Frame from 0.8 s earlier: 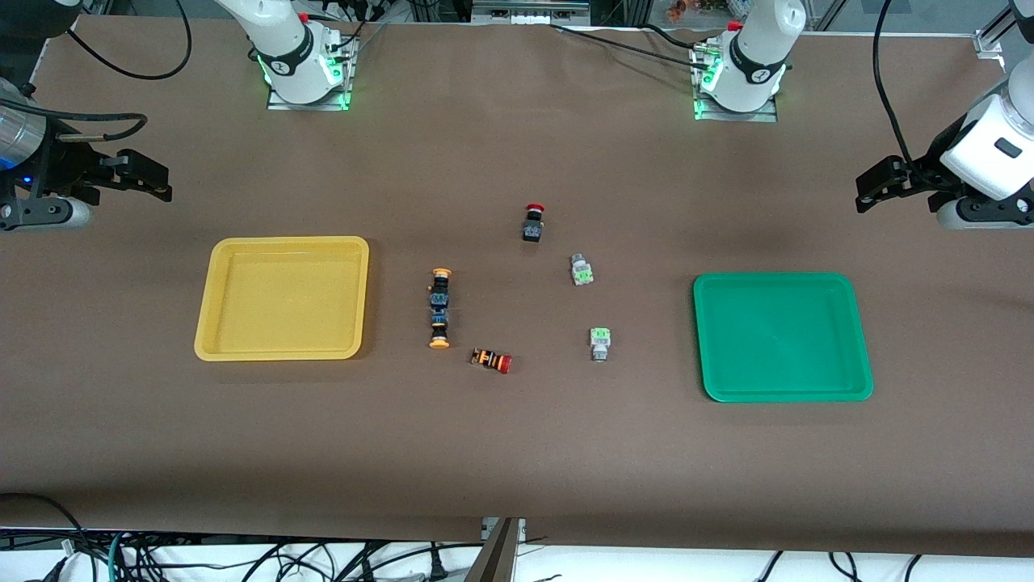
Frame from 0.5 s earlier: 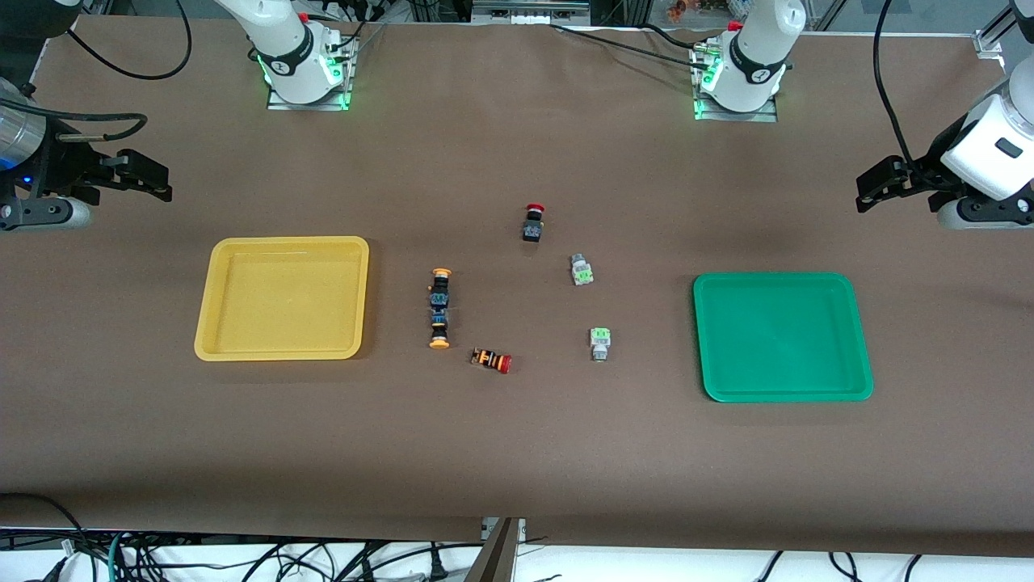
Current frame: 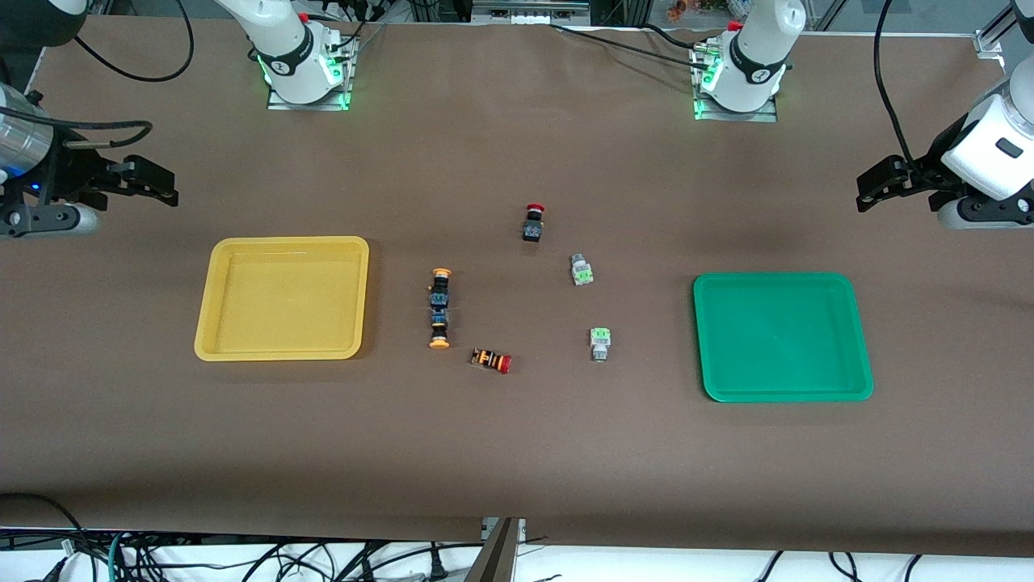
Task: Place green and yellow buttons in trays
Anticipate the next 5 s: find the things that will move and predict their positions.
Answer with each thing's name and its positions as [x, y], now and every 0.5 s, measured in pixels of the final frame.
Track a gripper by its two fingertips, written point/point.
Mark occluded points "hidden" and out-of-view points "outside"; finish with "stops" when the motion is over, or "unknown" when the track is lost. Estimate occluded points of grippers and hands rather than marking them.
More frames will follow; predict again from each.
yellow push button: [439, 328] [439, 328] [439, 328] [439, 328] [439, 328] [439, 328] hidden hidden hidden [257, 285] [259, 285]
robot's left gripper: [860, 205]/[927, 204] [843, 208]/[907, 207] [724, 267]/[776, 271] [648, 314]/[694, 316] [611, 331]/[655, 335] [602, 338]/[645, 344] [581, 339]/[623, 347] [585, 339]/[616, 344] [607, 337]/[626, 339] [693, 335]/[713, 338] [727, 339]/[746, 343]
robot's right gripper: [110, 205]/[174, 202] [162, 237]/[221, 230] [316, 288]/[368, 284] [405, 316]/[450, 316] [419, 318]/[461, 320] [430, 316]/[453, 317] [422, 328]/[437, 327] [337, 321]/[354, 319] [278, 293]/[294, 292] [250, 273]/[265, 273] [250, 275]/[271, 275]

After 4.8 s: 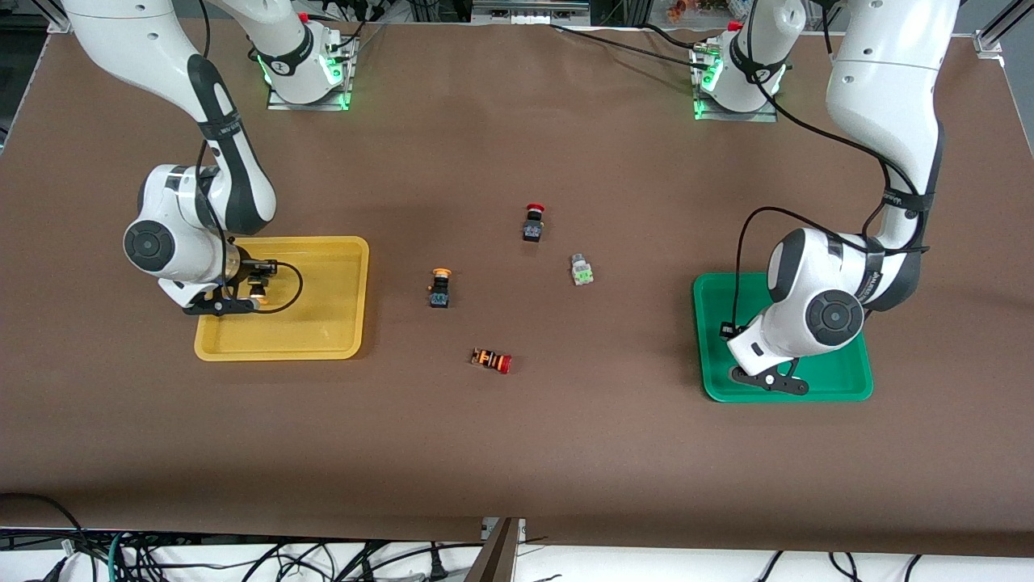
yellow push button: [439, 288] [439, 288] [439, 288] [439, 288] hidden hidden hidden [318, 301] stops
green push button: [582, 270] [582, 270] [582, 270] [582, 270] hidden hidden hidden hidden [794, 342] stops
robot's left gripper: [731, 340]/[750, 344] [714, 336]/[749, 345] [636, 304]/[680, 308] [565, 271]/[605, 267] [560, 265]/[600, 262] [571, 270]/[588, 268] [603, 279]/[622, 277] [726, 314]/[747, 319] [792, 336]/[811, 343] [782, 336]/[820, 353] [803, 296]/[861, 315]
robot's right gripper: [253, 273]/[268, 273] [247, 285]/[289, 282] [323, 295]/[369, 292] [403, 292]/[445, 291] [422, 293]/[456, 291] [431, 299]/[449, 298] [344, 312]/[363, 309] [307, 308]/[326, 304] [295, 311]/[332, 303] [249, 300]/[299, 289] [143, 230]/[201, 219]

